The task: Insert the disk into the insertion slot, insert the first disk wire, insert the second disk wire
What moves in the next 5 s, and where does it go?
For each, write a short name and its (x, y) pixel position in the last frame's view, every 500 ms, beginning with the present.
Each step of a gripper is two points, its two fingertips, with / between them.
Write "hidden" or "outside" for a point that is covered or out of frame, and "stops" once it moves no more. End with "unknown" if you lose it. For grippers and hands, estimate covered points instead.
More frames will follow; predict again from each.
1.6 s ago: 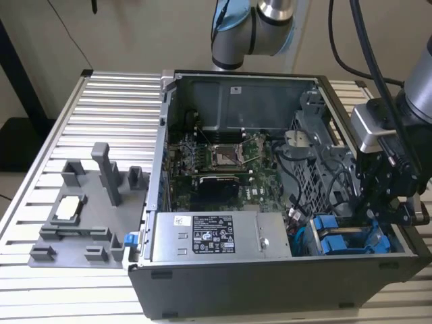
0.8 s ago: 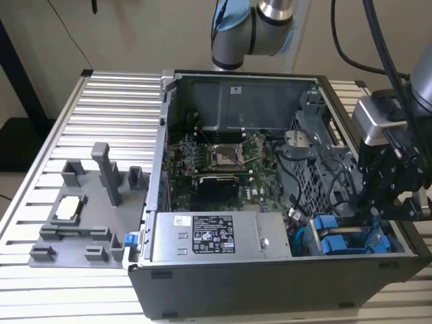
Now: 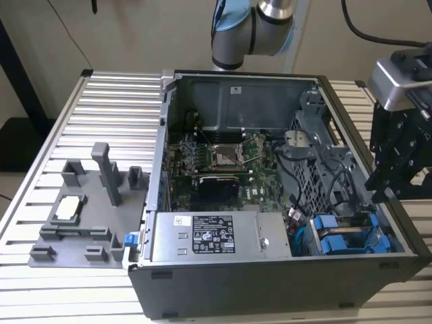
robot gripper: (375, 200)/(368, 186) (375, 196)/(368, 181) (375, 191)/(367, 176) (373, 185)/(366, 171) (369, 179)/(362, 165) (364, 172)/(358, 159) (360, 166)/(355, 153) (356, 161)/(351, 148) (349, 161)/(344, 148) (340, 161)/(335, 149) (329, 161)/(325, 149)

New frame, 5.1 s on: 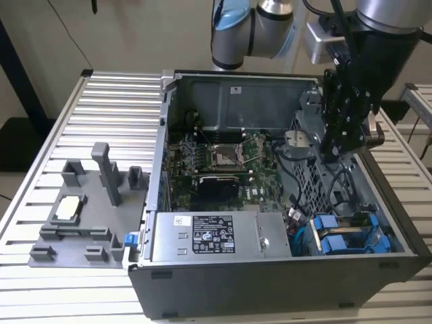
robot gripper: (327, 161)/(323, 149) (317, 162)/(313, 150) (309, 163)/(305, 151) (308, 163)/(304, 151) (307, 162)/(303, 150) (308, 163)/(303, 151) (308, 165)/(304, 153) stops

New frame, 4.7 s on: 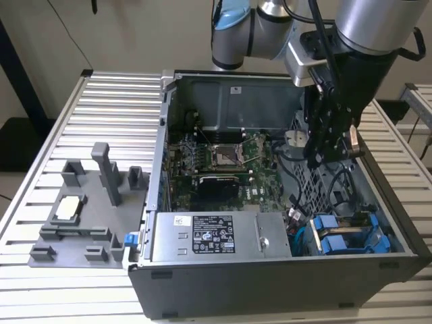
robot gripper: (311, 167)/(306, 155) (310, 167)/(306, 155) (309, 166)/(305, 154) (308, 166)/(304, 154) (308, 165)/(304, 153) (308, 165)/(304, 153) (307, 164)/(304, 155) (306, 162)/(305, 158) (309, 166)/(308, 162) (312, 170)/(310, 166) (315, 175)/(314, 171)

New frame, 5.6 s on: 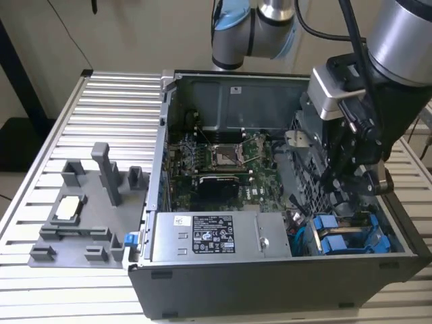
black disk cable: (308, 173) (314, 175) (318, 178) (321, 180) (323, 181) (324, 183) stops
robot gripper: (325, 190)/(323, 186) (332, 199)/(330, 194) (336, 206)/(334, 201) (339, 210)/(337, 205) (343, 212)/(341, 207) (344, 214)/(342, 209) (344, 215)/(342, 211) (343, 217)/(341, 213) (342, 219)/(340, 215) stops

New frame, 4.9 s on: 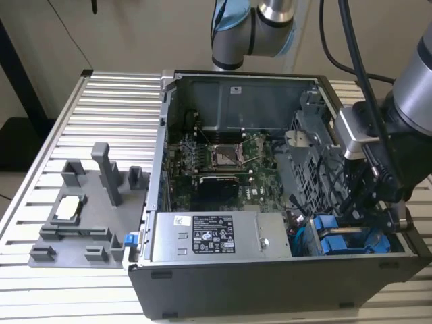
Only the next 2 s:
robot gripper: (340, 221)/(338, 217) (340, 223)/(338, 218) (342, 221)/(339, 215) (347, 216)/(344, 207) (352, 211)/(348, 198)

